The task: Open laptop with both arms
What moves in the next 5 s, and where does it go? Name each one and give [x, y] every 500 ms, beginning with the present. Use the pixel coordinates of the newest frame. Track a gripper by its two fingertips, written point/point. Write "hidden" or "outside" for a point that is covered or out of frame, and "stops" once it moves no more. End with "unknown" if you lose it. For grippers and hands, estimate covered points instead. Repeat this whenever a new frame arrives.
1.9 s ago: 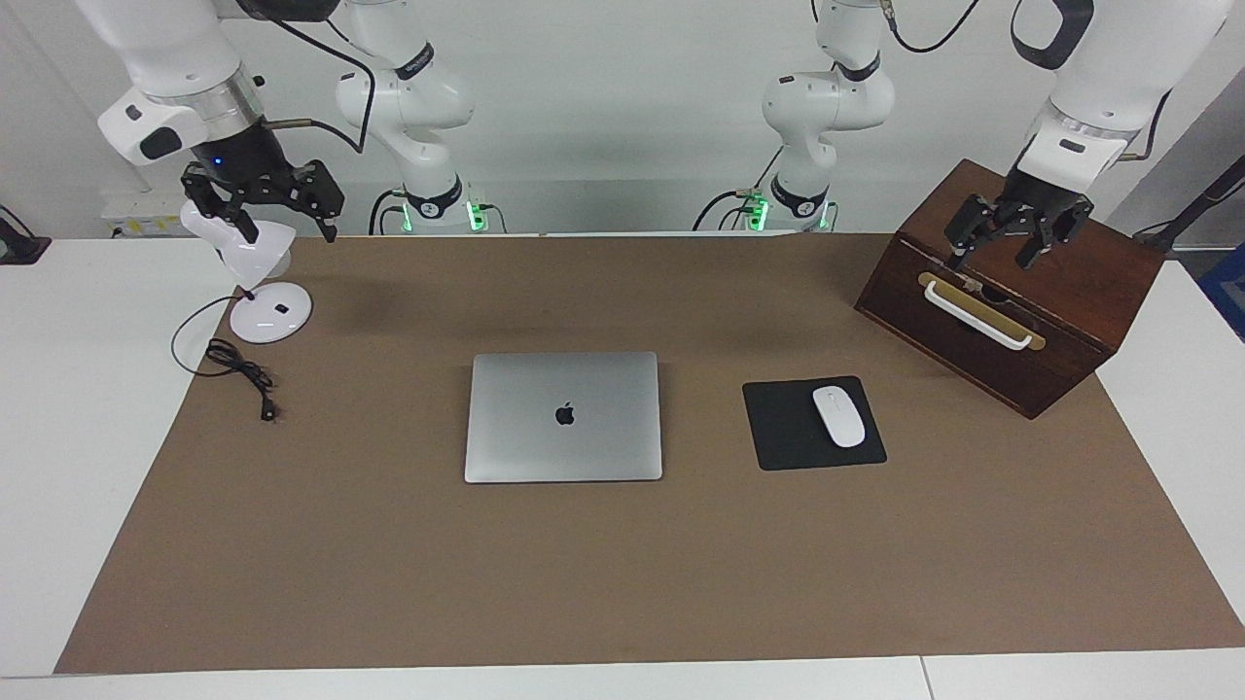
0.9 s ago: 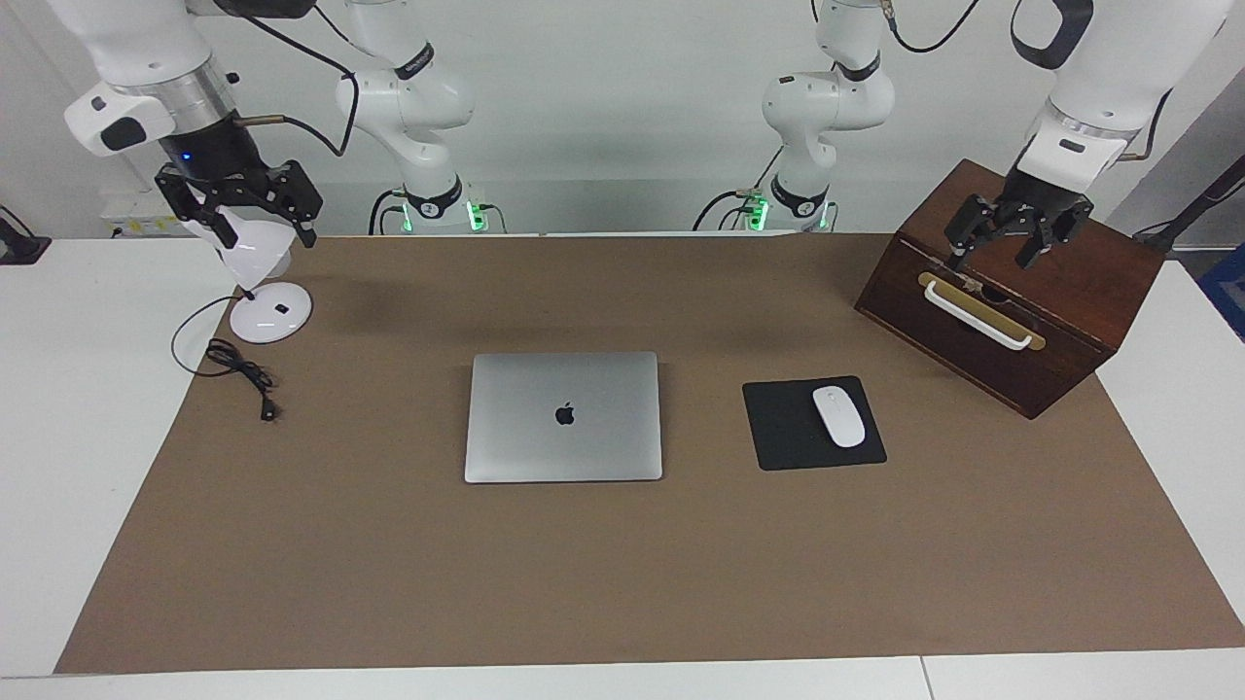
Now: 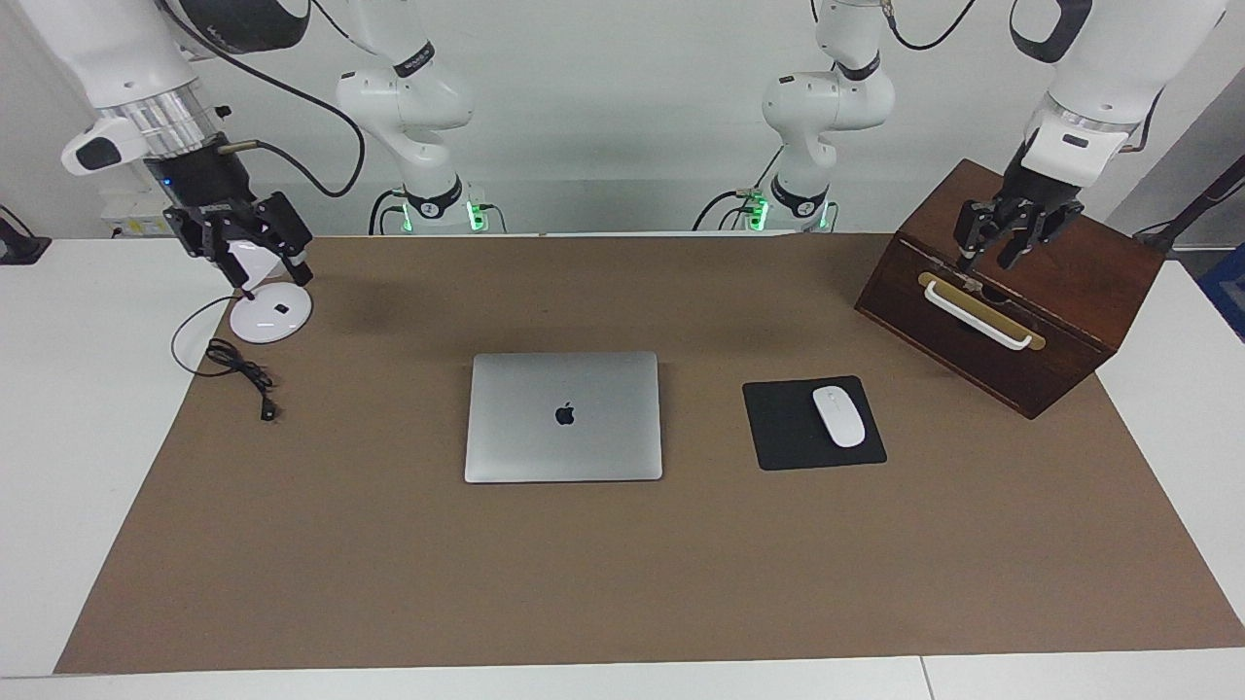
robot's left gripper: [966, 266]/[1007, 262] [995, 274]/[995, 274] [983, 297]/[984, 297] [898, 317]/[899, 317] [823, 322]/[823, 322] [762, 326]/[762, 326] [710, 342]/[710, 342] [677, 339]/[678, 339] [667, 344]/[667, 345] [658, 355]/[658, 355] [655, 366]/[656, 366]
robot's right gripper: [242, 283]/[302, 281] [324, 303]/[360, 303] [416, 302]/[440, 308] [474, 297]/[492, 303] [502, 299]/[515, 305] [527, 303]/[538, 311] [543, 316]/[554, 329] [542, 323]/[554, 338] [545, 332]/[558, 350] [551, 345]/[564, 364] [549, 352]/[562, 371]

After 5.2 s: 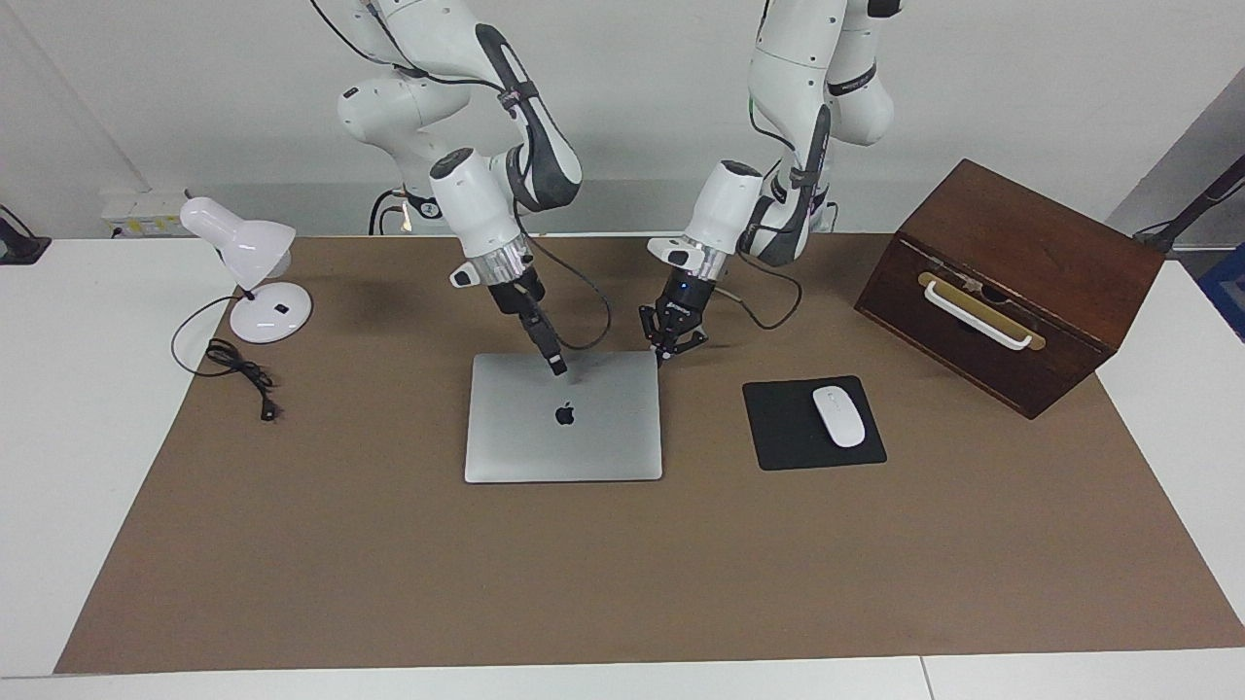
robot's right gripper: [548, 353]/[561, 372] [548, 353]/[561, 372] [548, 353]/[561, 372] [550, 354]/[563, 373] [559, 366]/[571, 382] [558, 387]/[573, 398] [543, 411]/[556, 419] [520, 434]/[531, 443] [518, 459]/[528, 471] [590, 394]/[599, 393] [521, 328]/[543, 279]

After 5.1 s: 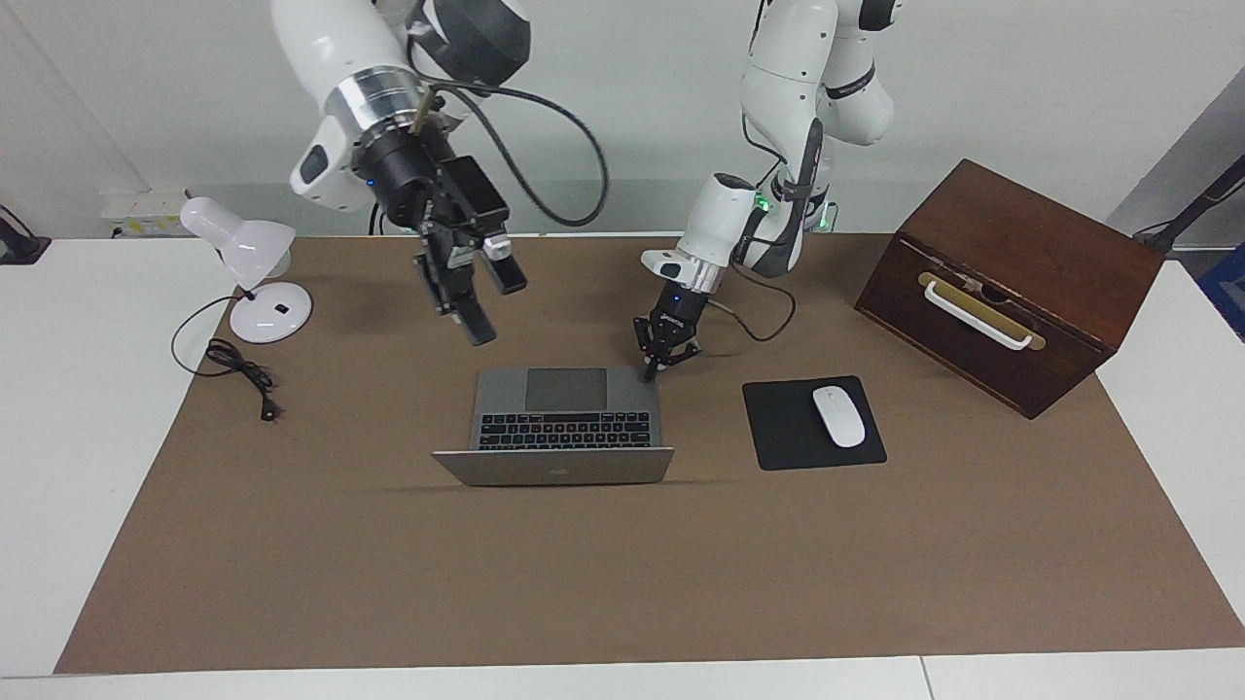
robot's left gripper: [648, 381]/[649, 381] [650, 382]/[651, 382] [651, 384]/[651, 384] [662, 381]/[662, 381] [687, 368]/[688, 368] [745, 343]/[746, 344] [821, 324]/[821, 324] [888, 299]/[923, 303] [931, 278]/[991, 281] [951, 267]/[1014, 271] [948, 277]/[1010, 280]
robot's right gripper: [486, 340]/[515, 292] [334, 375]/[396, 343] [246, 280]/[320, 267] [210, 161]/[288, 160] [246, 203]/[315, 204] [219, 228]/[292, 230] [220, 243]/[293, 246] [230, 244]/[301, 246] [232, 249]/[305, 247] stops

